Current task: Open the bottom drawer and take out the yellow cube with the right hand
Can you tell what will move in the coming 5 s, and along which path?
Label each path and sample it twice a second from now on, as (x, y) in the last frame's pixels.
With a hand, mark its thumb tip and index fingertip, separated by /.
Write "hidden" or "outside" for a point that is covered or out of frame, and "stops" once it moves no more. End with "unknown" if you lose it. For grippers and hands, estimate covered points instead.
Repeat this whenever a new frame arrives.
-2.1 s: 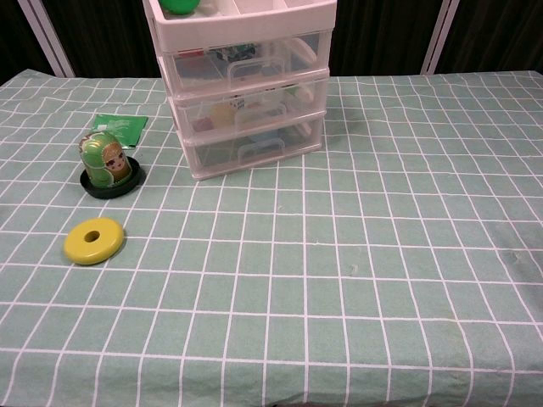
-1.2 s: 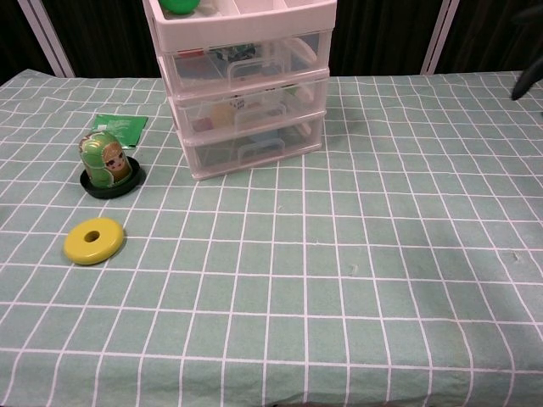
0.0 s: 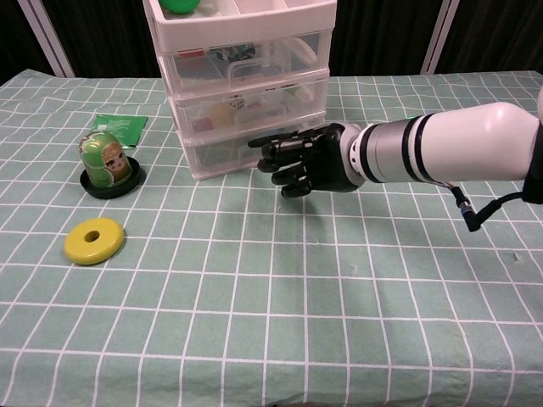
clear plastic drawer: (252, 144) (252, 144) (243, 140) (238, 143) (238, 158) (238, 158) (238, 158) (239, 163) (243, 172) (248, 181) (249, 185)
white plastic drawer cabinet: (243, 78) (243, 78) (235, 75) (231, 77) (227, 80) stops
yellow cube: hidden hidden hidden hidden (217, 132) (217, 132) (217, 133) (218, 137) (220, 145) (223, 155) (225, 160)
light blue cube: (263, 134) (263, 134) (255, 131) (252, 135) (252, 145) (252, 145) (253, 145) (254, 151) (257, 164) (263, 176) (266, 182)
pink binder clip: hidden hidden hidden hidden (190, 145) (190, 145) (190, 145) (191, 149) (194, 158) (196, 169) (198, 173)
five-fingered robot hand: (283, 193)/(249, 144) (275, 203)/(244, 156) (256, 199)/(228, 153) (259, 205)/(224, 159) (262, 223)/(223, 176) (324, 188)/(266, 130) (348, 183)/(290, 135) (353, 191)/(294, 149) (366, 206)/(301, 165) (383, 222)/(311, 179) (399, 220)/(319, 167)

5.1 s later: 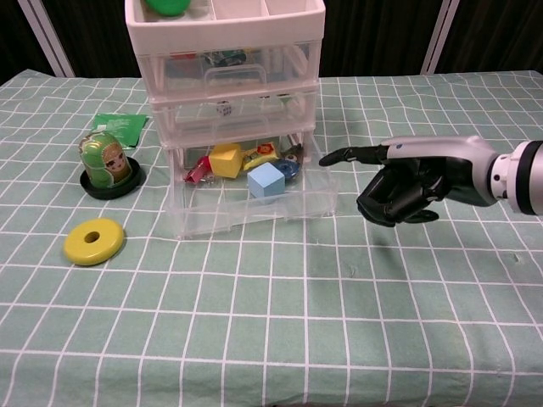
yellow cube: (226, 160) (226, 160) (226, 160) (226, 160) (226, 160) hidden hidden hidden hidden hidden (330, 107)
pink binder clip: (199, 174) (199, 174) (199, 174) (198, 174) (198, 176) hidden (192, 179) (194, 182) (196, 186) stops
five-fingered robot hand: (402, 219)/(321, 163) (354, 159)/(287, 103) (271, 130)/(203, 103) (246, 156)/(177, 136) (241, 169)/(184, 163) (238, 175)/(183, 173) (235, 172)/(183, 169) (233, 173)/(187, 168) (232, 176)/(192, 167) (228, 165)/(187, 151) (344, 116)/(316, 90)

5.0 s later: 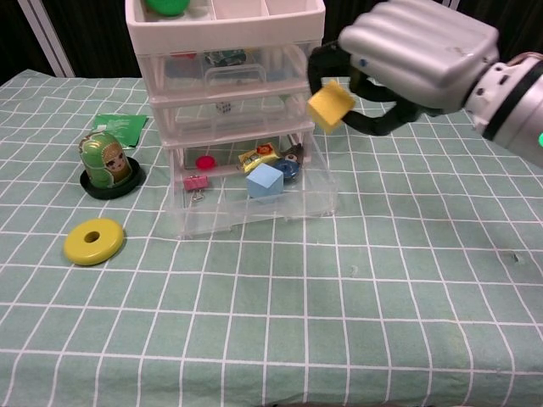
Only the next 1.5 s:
yellow cube: (330, 107) (402, 186) (400, 194) (405, 203)
five-fingered robot hand: (344, 116)/(316, 90) (413, 192)/(392, 169) (445, 180)/(402, 112) outside

